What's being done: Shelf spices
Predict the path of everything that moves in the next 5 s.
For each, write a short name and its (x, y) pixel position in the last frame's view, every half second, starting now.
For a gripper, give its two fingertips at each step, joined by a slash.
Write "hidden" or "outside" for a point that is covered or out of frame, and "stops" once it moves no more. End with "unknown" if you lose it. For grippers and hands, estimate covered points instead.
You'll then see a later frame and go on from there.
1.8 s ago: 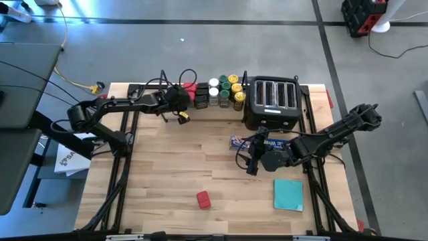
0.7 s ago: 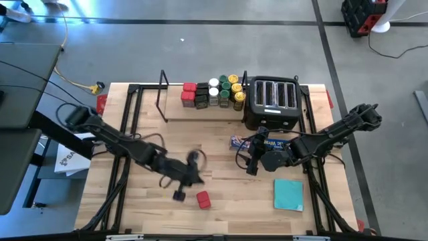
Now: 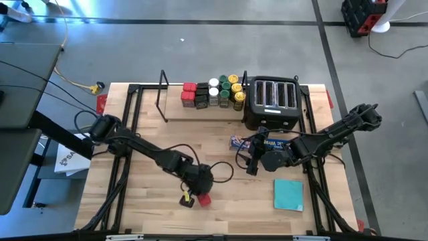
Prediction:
red-lidded spice tin: (203, 198) (201, 186) (201, 187) (201, 187) (201, 187) hidden hidden (189, 108) (190, 107) hidden hidden
robot's left gripper: (205, 194)/(205, 194) (197, 171)/(197, 171) (200, 177)/(199, 180) (207, 182)/(199, 197) (204, 179)/(198, 194) (205, 178)/(201, 190) (191, 154)/(190, 164) (187, 111)/(188, 120) (188, 103)/(189, 114) (185, 102)/(187, 113) (187, 114)/(187, 115)

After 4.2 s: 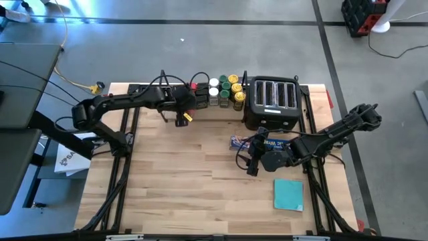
robot's left gripper: (187, 101)/(188, 112) (184, 106)/(186, 115) (189, 114)/(189, 114) (191, 110)/(191, 110) (191, 110)/(191, 110) (195, 113)/(195, 113) (180, 115)/(180, 115) (179, 108)/(179, 108) (182, 103)/(182, 103) (177, 105)/(177, 105) (156, 113)/(156, 113)
robot's right gripper: (237, 154)/(241, 140) (237, 154)/(241, 140) (237, 154)/(241, 140) (237, 154)/(241, 140) (237, 155)/(241, 141) (238, 160)/(241, 146) (248, 159)/(251, 145) (246, 152)/(249, 138) (246, 154)/(249, 139) (251, 156)/(254, 141) (273, 141)/(272, 132)

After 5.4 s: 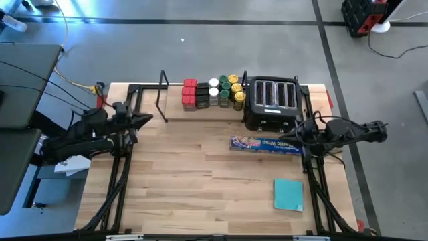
robot's left gripper: (153, 116)/(153, 116) (168, 123)/(168, 123) (169, 129)/(169, 129) (170, 130)/(170, 130) (170, 130)/(170, 130) (169, 130)/(169, 130) (168, 128)/(168, 128) (168, 129)/(168, 129) (167, 128)/(167, 128) stops
robot's right gripper: (279, 138)/(279, 138) (274, 146)/(274, 146) (272, 148)/(272, 148) (270, 148)/(270, 148) (270, 148)/(270, 148) (269, 139)/(269, 139) (269, 132)/(269, 132) (269, 134)/(269, 134) stops

